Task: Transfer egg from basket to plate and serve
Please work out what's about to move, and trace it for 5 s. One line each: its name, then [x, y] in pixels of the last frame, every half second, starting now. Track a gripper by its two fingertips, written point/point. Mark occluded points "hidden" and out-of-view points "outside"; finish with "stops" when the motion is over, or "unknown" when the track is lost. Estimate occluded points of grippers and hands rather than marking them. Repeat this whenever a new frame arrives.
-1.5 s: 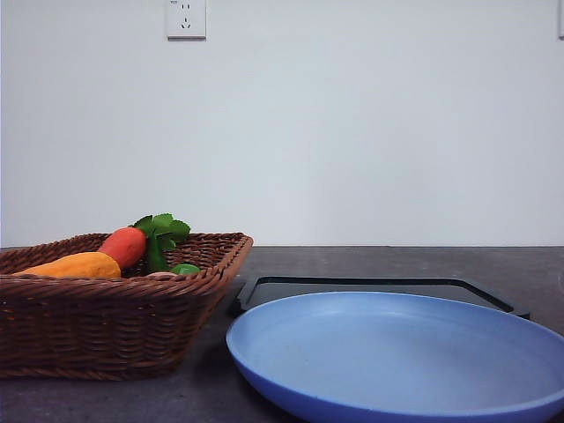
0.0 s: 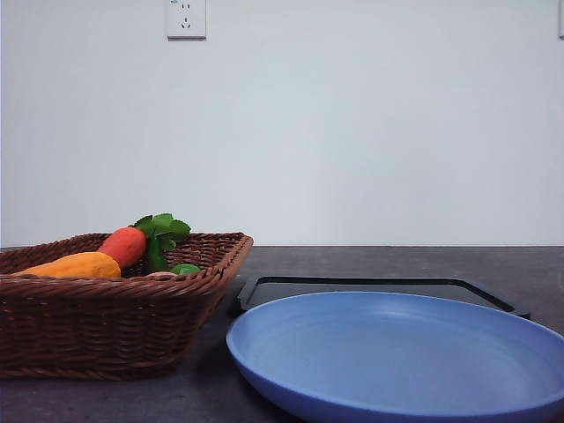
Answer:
blue plate: [402, 360] [402, 360] [402, 360] [399, 359] [386, 356] [430, 268] [466, 207] [471, 196] [464, 197] [447, 201] [410, 222]
brown egg: [162, 293] [162, 293] [162, 293] [162, 293] [162, 293] [162, 293] [162, 293] [162, 293] hidden [217, 90] [290, 57]
robot's left gripper: [92, 175]/[113, 145] [91, 178]/[115, 145] [91, 178]/[115, 145] [87, 183]/[120, 138] [120, 197]/[160, 162] [148, 294]/[194, 269] [155, 324]/[191, 307] [153, 316]/[180, 303] [221, 108]/[243, 87] [338, 96]/[367, 75] [368, 217]/[404, 208]
robot's right gripper: outside [533, 330]/[561, 348] [503, 360]/[505, 362] [504, 324]/[504, 324] outside outside outside outside [562, 206]/[562, 206] [517, 248]/[517, 248] [517, 248]/[517, 248]

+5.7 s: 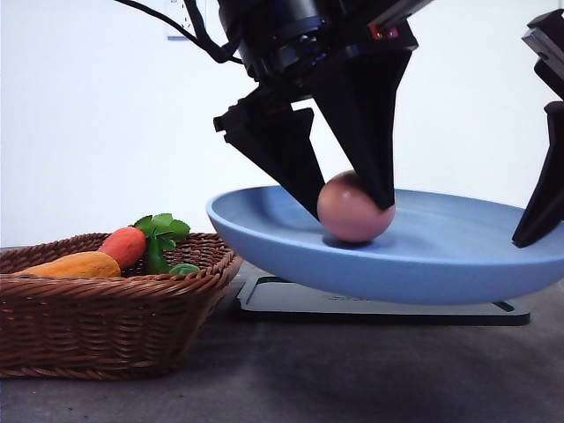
blue plate: [394, 244] [402, 263] [400, 263] [386, 263] [373, 281] stops
brown egg: [355, 207] [366, 226] [400, 241] [415, 258] [400, 279] stops
robot's left gripper: [368, 219]/[404, 210] [341, 231]/[402, 216] [259, 70]/[305, 34] outside outside outside [97, 37]/[97, 37] [68, 85]/[68, 85] [61, 65]/[61, 65] outside outside
robot's right gripper: [517, 249]/[517, 249] [546, 274]/[546, 274] [521, 262]/[521, 262] [456, 273]/[456, 273] [444, 293]/[463, 305] [472, 234]/[480, 240] [516, 96]/[516, 96] [521, 101]/[521, 101] [515, 107]/[515, 107] stops

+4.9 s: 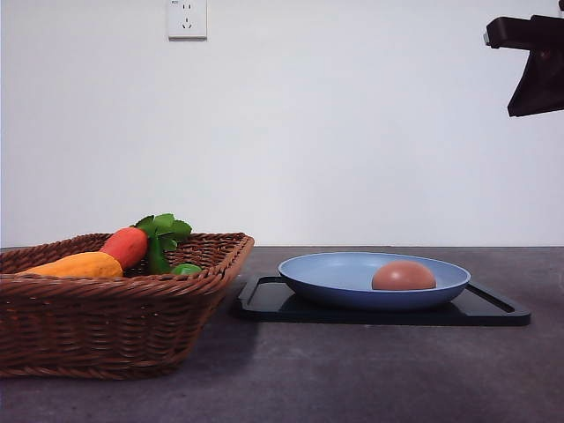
robot's right gripper: [515, 107]/[515, 107] [515, 107]/[515, 107] [515, 107]/[515, 107] [515, 107]/[515, 107] outside outside outside stops

